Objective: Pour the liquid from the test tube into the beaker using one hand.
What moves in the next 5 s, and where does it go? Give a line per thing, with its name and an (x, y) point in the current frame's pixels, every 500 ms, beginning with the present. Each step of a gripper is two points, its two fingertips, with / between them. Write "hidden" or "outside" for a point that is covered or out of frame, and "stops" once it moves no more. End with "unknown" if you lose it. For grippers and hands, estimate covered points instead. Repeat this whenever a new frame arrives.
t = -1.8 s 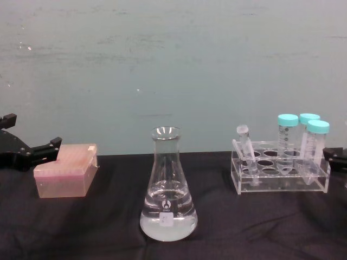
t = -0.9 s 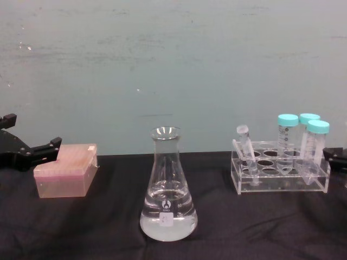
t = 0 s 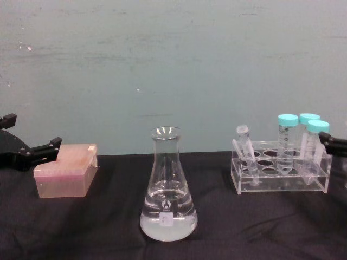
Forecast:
right gripper: (322, 136)/(346, 108) (297, 114)/(329, 86) (271, 109)/(303, 81) (251, 120)/(278, 93) (241, 133)/(264, 106) (236, 140)/(257, 113) (232, 145)/(253, 117) (230, 149)/(251, 122) (230, 151)/(250, 124) (231, 148)/(249, 126) (236, 143)/(247, 131)

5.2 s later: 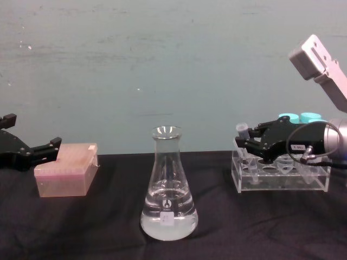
small clear test tube: (248, 153) (248, 153) (245, 129) (245, 99) (233, 83) (210, 87) (194, 96) (191, 99) (190, 101) (190, 103) (191, 106)
right gripper: (238, 141)/(247, 133) (238, 141)/(247, 133) (235, 119)/(245, 110) (235, 87)/(246, 78) (222, 75)/(233, 65) (196, 81)/(208, 69) (178, 92)/(188, 78) (174, 99)/(179, 83) (171, 103)/(175, 88) (172, 109)/(175, 93) (173, 113)/(175, 97)

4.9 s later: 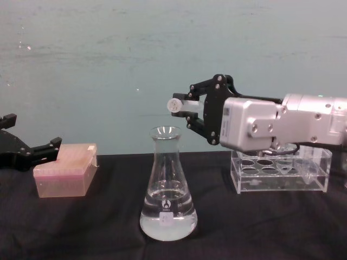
small clear test tube: (191, 106) (191, 106) (191, 105) (190, 102) (188, 101) (188, 98) (188, 97) (188, 96) (189, 95) (205, 86) (240, 70)
right gripper: (173, 113)/(175, 97) (174, 114)/(175, 98) (176, 115)/(175, 99) (175, 115)/(173, 99) (173, 114)/(171, 98) (175, 112)/(172, 96) (176, 111)/(171, 95) (176, 110)/(171, 95) (177, 110)/(172, 94) (191, 95)/(191, 80) (225, 67)/(235, 53)

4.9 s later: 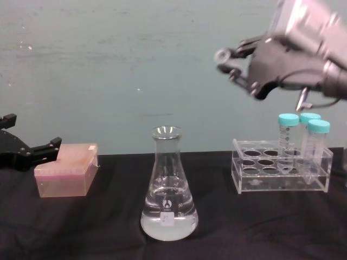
small clear test tube: (235, 69) (259, 74) (256, 92) (252, 111) (247, 121) (247, 127) (248, 133) (250, 138) (249, 146) (249, 152) (248, 152)
right gripper: (219, 67)/(229, 53) (247, 64)/(259, 54) (246, 78)/(258, 70) (242, 97)/(254, 89) (237, 107)/(248, 99) (237, 113)/(248, 105) (239, 119)/(249, 111) (240, 125)/(251, 117) (239, 125)/(248, 116) (236, 129)/(248, 114) (233, 131)/(251, 113)

